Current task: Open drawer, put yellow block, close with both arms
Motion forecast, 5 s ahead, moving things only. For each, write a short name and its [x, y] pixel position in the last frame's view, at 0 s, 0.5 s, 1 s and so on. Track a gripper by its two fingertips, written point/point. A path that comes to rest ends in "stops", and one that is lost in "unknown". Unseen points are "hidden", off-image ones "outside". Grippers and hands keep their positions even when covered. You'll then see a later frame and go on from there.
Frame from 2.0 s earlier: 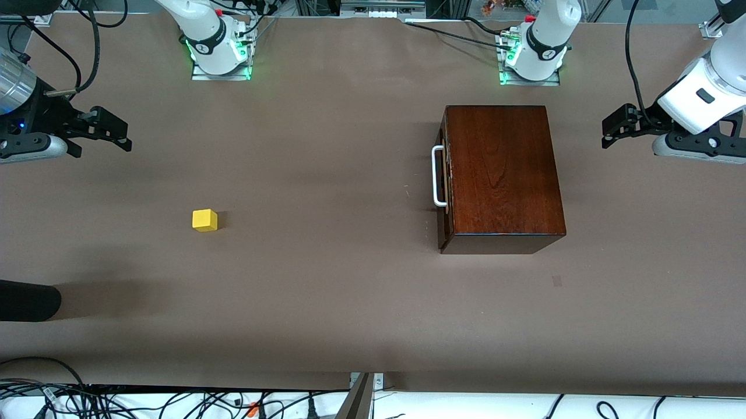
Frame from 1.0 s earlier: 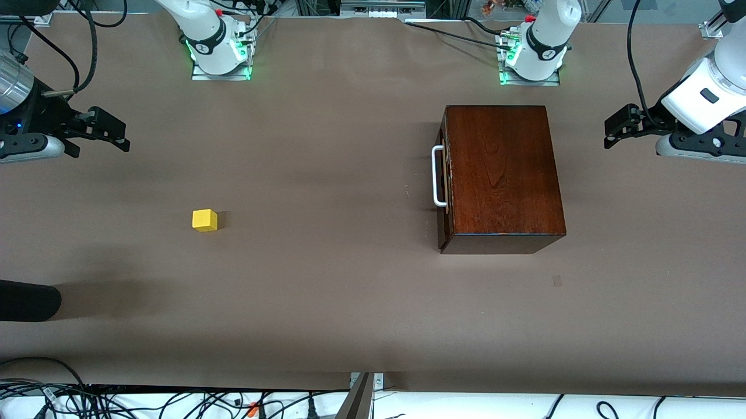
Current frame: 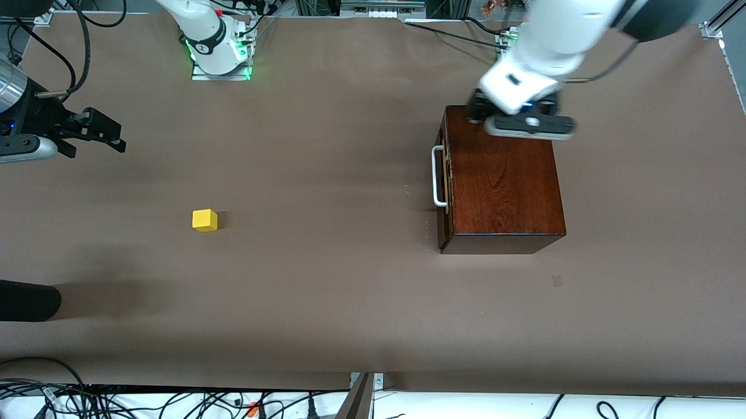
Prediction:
robot's left gripper: [476, 127]/[521, 130] [421, 128]/[462, 130] [401, 154]/[437, 154] [400, 161]/[434, 160] [404, 165]/[437, 164] [407, 172]/[439, 171] [406, 175]/[438, 175] [406, 176]/[438, 175] [405, 176]/[436, 175] [397, 175]/[429, 174] [395, 176]/[427, 175]

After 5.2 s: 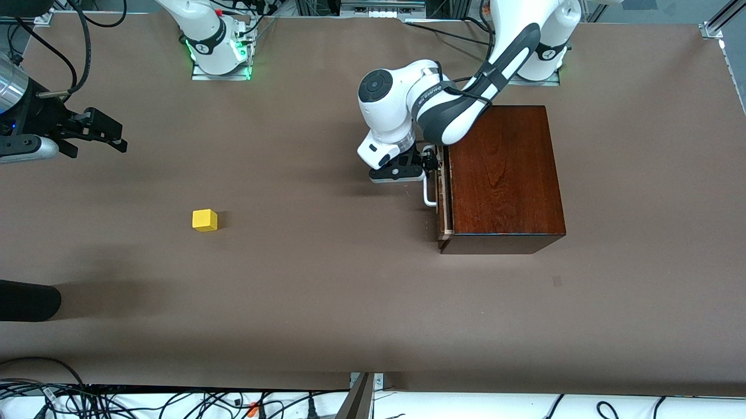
wooden drawer with white handle: [480, 177] [475, 177] [468, 177] [461, 177] [456, 177] [451, 177] [446, 177] [441, 177] stops
robot's left gripper: [394, 176]/[426, 174] [387, 176]/[419, 174] [377, 176]/[408, 174] [373, 175]/[405, 174] [370, 175]/[402, 173] [365, 175]/[397, 173] [358, 174]/[390, 173] [354, 173]/[386, 172] [341, 161]/[375, 161] [389, 153]/[430, 153] [451, 143]/[496, 143]

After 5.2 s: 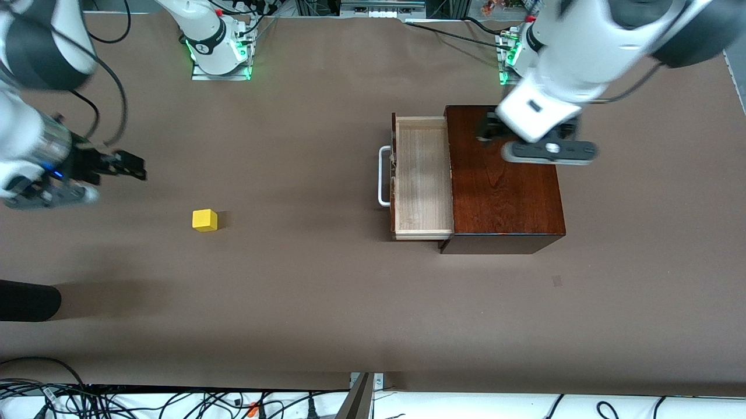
yellow block: [205, 220] [205, 220] [205, 220] [205, 220] [205, 220] [203, 223] [203, 219] [243, 198] [324, 159] [364, 151] [387, 155]
robot's left gripper: [483, 142]/[529, 145] [566, 144]/[614, 150] [612, 141]/[658, 147] [610, 142]/[658, 148] [618, 144]/[667, 149] [614, 141]/[663, 146] stops
robot's right gripper: [99, 179]/[141, 175] [143, 205]/[179, 201] [177, 217]/[208, 213] [186, 218]/[216, 215] [192, 218]/[213, 216] [193, 220]/[211, 218] [186, 219]/[206, 215] [221, 197]/[242, 187] [312, 156]/[329, 140] [385, 148]/[393, 131] [407, 155]/[410, 138]

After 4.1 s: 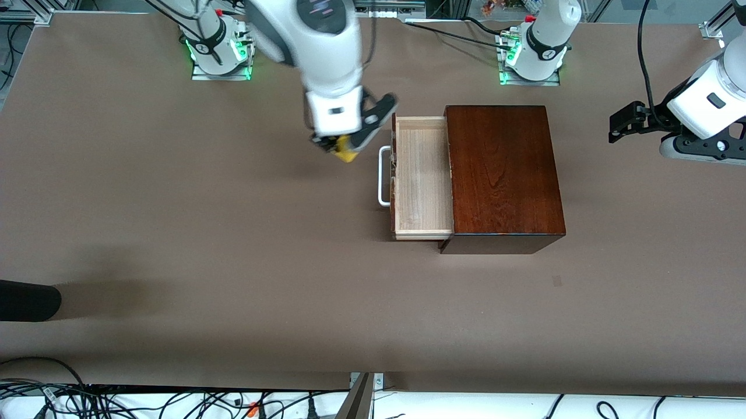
yellow block: [347, 148] [370, 152] [393, 157] [414, 161] [412, 164] stops
robot's left gripper: [612, 138]/[661, 143] [612, 138]/[661, 143] [613, 139]/[662, 144] [613, 139]/[662, 144] [614, 139]/[662, 144] [612, 139]/[661, 144] [612, 139]/[661, 144] [612, 139]/[661, 144] [613, 139]/[662, 144] [608, 140]/[657, 146] [568, 137]/[615, 148]
robot's right gripper: [334, 149]/[349, 133] [393, 151]/[400, 134] [409, 159]/[412, 142] [411, 166]/[411, 150] [411, 171]/[410, 154] [406, 174]/[406, 158] [406, 173]/[406, 156] [405, 178]/[405, 148] [397, 165]/[399, 133] [340, 178]/[354, 142] [233, 178]/[265, 140]

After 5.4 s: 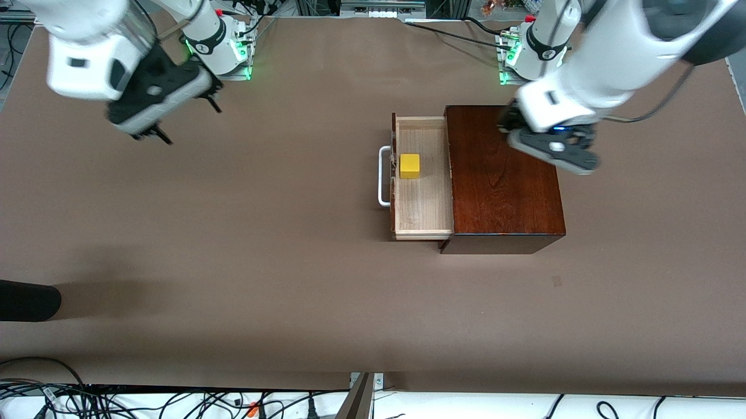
yellow block: [409, 166] [409, 166] [409, 166] [409, 166] [409, 166] [409, 166] [412, 166] [427, 166] [442, 166] [451, 166] hidden
wooden drawer with white handle: [437, 177] [437, 177] [437, 177] [437, 177] [437, 177] [437, 177] [439, 177] [455, 177] [470, 177] [481, 177] [489, 177]
robot's left gripper: [504, 137]/[547, 155] [422, 120]/[455, 147] [377, 119]/[388, 153] [378, 135]/[373, 168] [374, 140]/[368, 171] [382, 150]/[375, 180] [390, 154]/[383, 184] [405, 160]/[401, 191] [424, 170]/[422, 202] [434, 175]/[431, 207] [441, 175]/[439, 208]
robot's right gripper: [169, 140]/[214, 111] [118, 125]/[169, 112] [85, 133]/[134, 128] [76, 139]/[123, 139] [77, 142]/[124, 143] [82, 148]/[129, 147] stops

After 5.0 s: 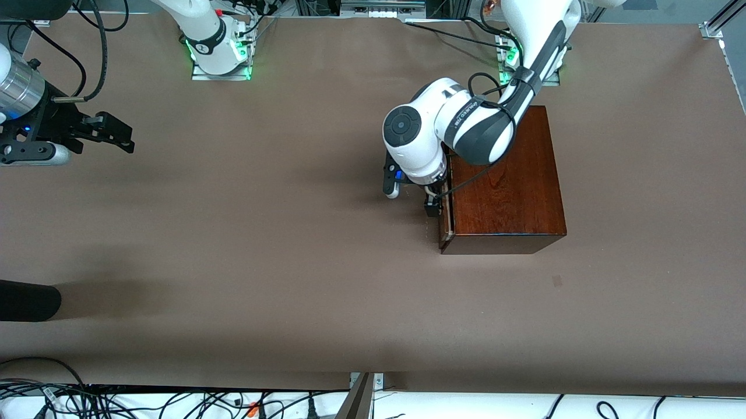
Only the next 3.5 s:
robot's left gripper: [442, 175]/[440, 208] [449, 175]/[448, 208] [424, 168]/[435, 197] [394, 146]/[426, 163] [450, 146]/[496, 143] [552, 145]/[600, 144] [601, 135]/[650, 140] [607, 130]/[655, 136]

